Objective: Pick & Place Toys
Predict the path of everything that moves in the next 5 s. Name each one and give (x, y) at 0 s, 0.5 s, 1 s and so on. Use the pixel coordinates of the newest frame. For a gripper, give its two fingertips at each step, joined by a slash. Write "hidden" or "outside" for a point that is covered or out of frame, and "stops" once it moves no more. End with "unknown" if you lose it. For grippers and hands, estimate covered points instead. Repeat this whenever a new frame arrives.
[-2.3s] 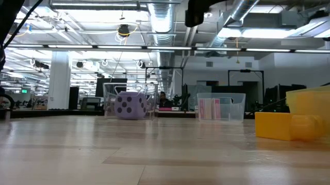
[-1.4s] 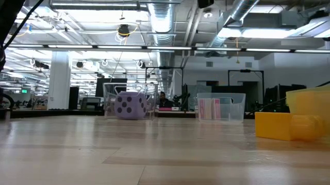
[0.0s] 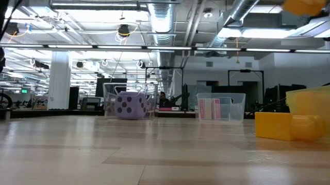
robot's left gripper: outside outside outside outside outside outside outside outside outside outside (225, 7)/outside
robot's right gripper: outside outside outside outside outside outside outside outside outside outside/(320, 16) outside

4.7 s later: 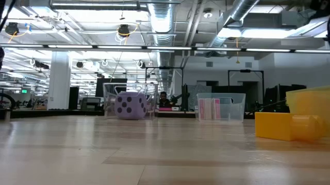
large yellow toy block: (289, 126) (289, 126) (289, 126) (288, 126) (283, 125) (282, 125) (275, 125) (264, 124) (252, 123) (247, 123) (246, 123)
robot's left gripper: outside (249, 28)/outside (261, 74)/(299, 58) (263, 108)/(302, 103) (237, 126)/(264, 133) (258, 104)/(297, 95) (254, 99)/(300, 91) (247, 111)/(287, 110) (227, 111)/(257, 116) (228, 104)/(257, 104) (239, 103)/(270, 103)

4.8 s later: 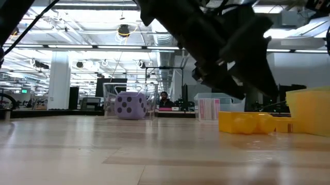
large yellow toy block: (246, 123) (246, 123) (246, 123) (246, 123) (245, 118) (247, 26) hidden hidden hidden hidden hidden
robot's left gripper: (243, 95)/(276, 92) (231, 118)/(260, 121) (228, 119)/(256, 123) (232, 127)/(254, 130) (234, 124)/(253, 126) (242, 46)/(256, 19) outside outside outside outside outside

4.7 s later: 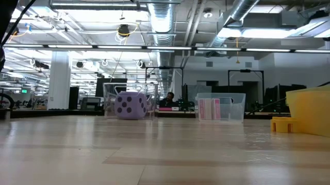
robot's right gripper: outside outside outside outside outside outside outside outside outside outside/(316, 0) outside

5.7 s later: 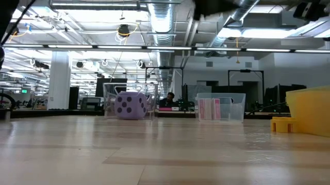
small yellow toy block: (284, 125) (284, 125) (284, 125) (284, 125) (284, 125) (284, 125) (278, 120) (258, 98) (241, 30) hidden hidden
robot's left gripper: outside (266, 78)/(289, 68) (270, 100)/(296, 98) (269, 114)/(294, 114) (271, 116)/(294, 116) (278, 127)/(303, 130) (277, 132)/(293, 134) (260, 114)/(268, 114) (241, 45)/(247, 33) outside outside

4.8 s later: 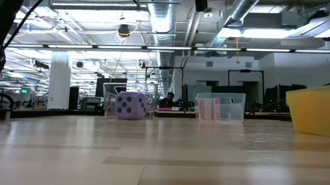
robot's left gripper: outside outside outside outside outside outside outside (134, 25)/(134, 25) (103, 26)/(103, 25) (85, 45)/(85, 45) (82, 53)/(81, 53)
robot's right gripper: outside outside outside outside outside outside outside outside outside outside/(294, 3) outside

